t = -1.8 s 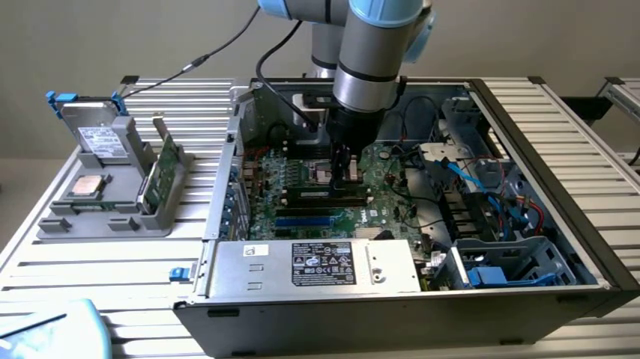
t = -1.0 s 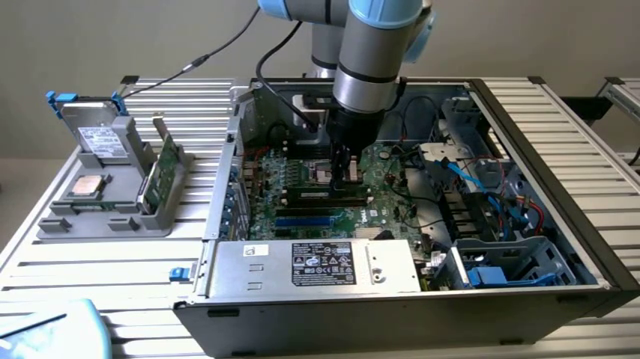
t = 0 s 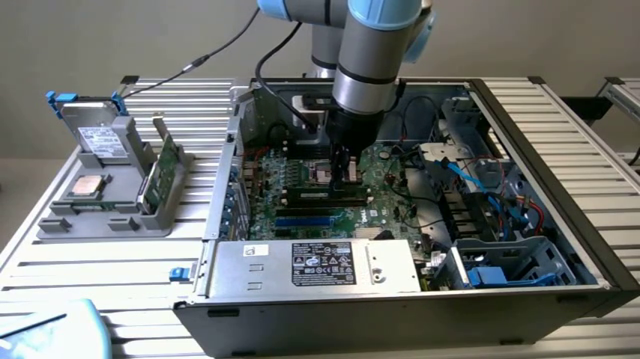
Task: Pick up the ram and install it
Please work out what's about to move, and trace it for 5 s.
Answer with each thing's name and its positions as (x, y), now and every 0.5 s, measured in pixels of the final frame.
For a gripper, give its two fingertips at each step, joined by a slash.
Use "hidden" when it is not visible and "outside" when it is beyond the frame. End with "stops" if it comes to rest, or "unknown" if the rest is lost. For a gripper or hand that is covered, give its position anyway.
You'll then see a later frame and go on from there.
gripper: (334, 194)/(335, 195) (334, 194)/(334, 196) (334, 195)/(334, 197) (334, 195)/(334, 197) (334, 196)/(335, 197) (334, 196)/(335, 197) (334, 196)/(335, 198) (334, 193)/(335, 201) (333, 189)/(336, 204) (332, 182)/(336, 202) (332, 177)/(336, 197)

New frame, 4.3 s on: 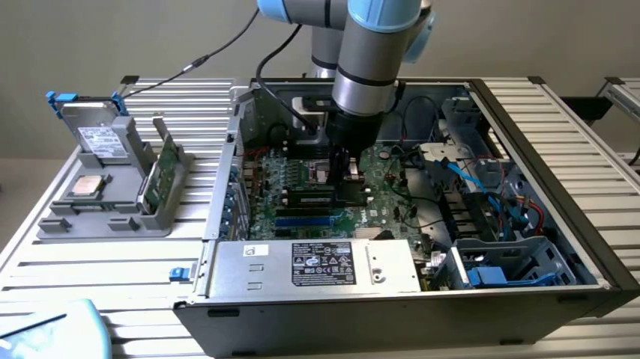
gripper: (332, 185)/(337, 205) (332, 179)/(336, 198) (331, 175)/(336, 195) (331, 174)/(335, 193) (332, 173)/(336, 193) (332, 177)/(335, 190) (333, 181)/(334, 187) stops

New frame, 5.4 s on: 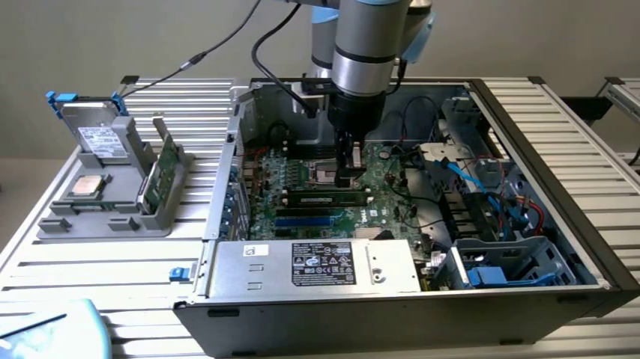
gripper: (340, 184)/(340, 184) (347, 186)/(347, 186) (348, 187)/(348, 188) (348, 190)/(348, 190) (348, 191)/(348, 192) (348, 193)/(348, 194) (347, 193)/(348, 193) (344, 192)/(344, 192) (339, 192)/(339, 192) (334, 190)/(334, 190) (327, 190)/(327, 191)

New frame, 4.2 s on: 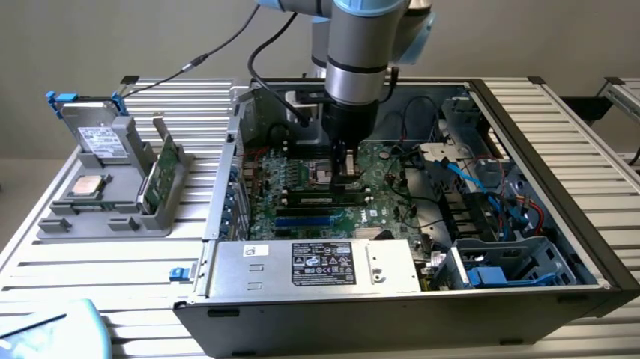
gripper: (337, 191)/(337, 191) (331, 190)/(331, 190) (326, 190)/(326, 191) (324, 193)/(324, 193) (323, 194)/(323, 195) (324, 190)/(324, 190) (328, 186)/(328, 187) (336, 186)/(336, 187) stops

